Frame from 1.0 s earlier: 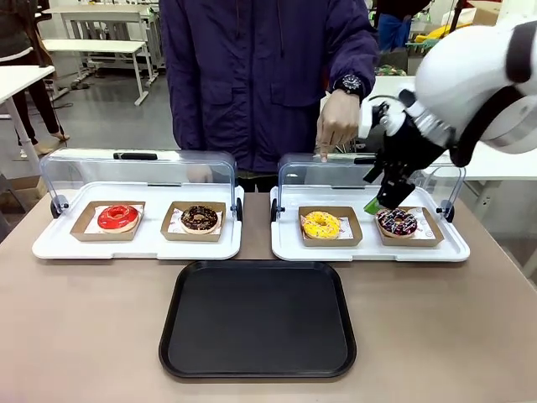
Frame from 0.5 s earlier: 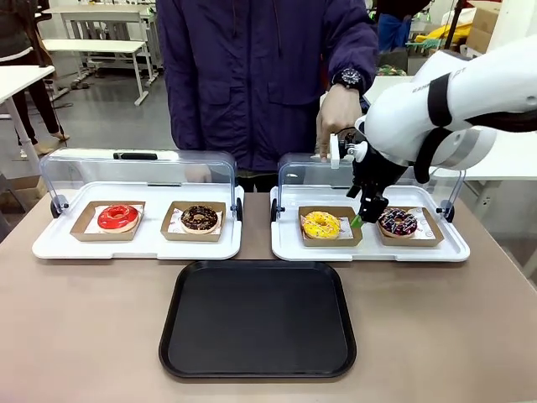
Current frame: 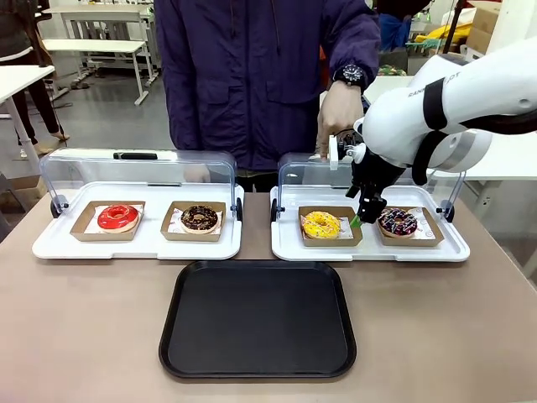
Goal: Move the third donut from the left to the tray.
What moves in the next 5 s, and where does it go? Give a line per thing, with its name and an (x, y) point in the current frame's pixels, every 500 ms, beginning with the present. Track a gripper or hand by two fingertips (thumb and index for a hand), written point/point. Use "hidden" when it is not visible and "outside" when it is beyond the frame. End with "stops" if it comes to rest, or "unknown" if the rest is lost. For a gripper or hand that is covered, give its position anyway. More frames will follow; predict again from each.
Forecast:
yellow sprinkled donut in a paper box: (329, 226) (329, 226) (329, 226) (329, 226) (328, 226) (325, 225) (324, 221) (326, 219) (326, 218) (325, 216) (323, 214)
human hand with wristwatch on the right: (319, 142)/(323, 160) (320, 141)/(323, 161) (321, 140)/(324, 161) (322, 139)/(324, 161) (322, 139)/(324, 161) (322, 139)/(324, 161) (322, 139)/(324, 161) (301, 125)/(300, 137) (308, 146)/(309, 159) (311, 154)/(314, 167) (312, 157)/(314, 170)
robot's right gripper: (350, 199)/(353, 226) (349, 211)/(351, 240) (351, 216)/(355, 247) (352, 215)/(356, 246) (348, 215)/(351, 244) (347, 232)/(348, 238) (346, 235)/(346, 241) (346, 240)/(346, 240) (345, 239)/(345, 239) (353, 235)/(353, 236) (349, 239)/(349, 240)

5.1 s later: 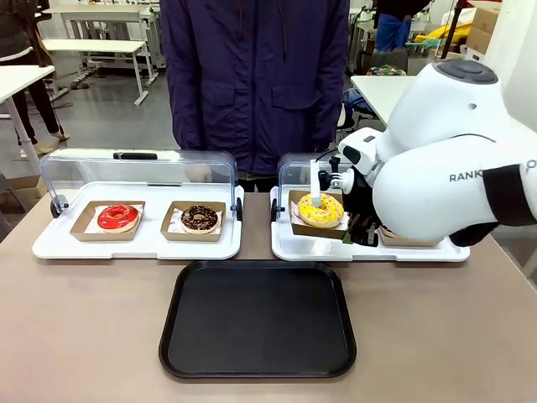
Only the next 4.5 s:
yellow sprinkled donut in a paper box: (323, 213) (292, 244) (261, 275) (256, 286) (257, 290) (259, 290) stops
human hand on the left: (211, 181)/(203, 188) (211, 181)/(203, 188) (211, 181)/(204, 188) (211, 181)/(204, 188) (212, 181)/(204, 188) (212, 181)/(205, 188) (214, 181)/(206, 188) (218, 180)/(211, 188) (224, 180)/(216, 188) (227, 180)/(220, 188)
robot's right gripper: (346, 241)/(346, 242) (308, 272)/(308, 273) (286, 300)/(286, 300) (281, 313)/(281, 314) (283, 309)/(283, 325) (287, 303)/(288, 332) (300, 261)/(302, 301) (308, 249)/(311, 289) stops

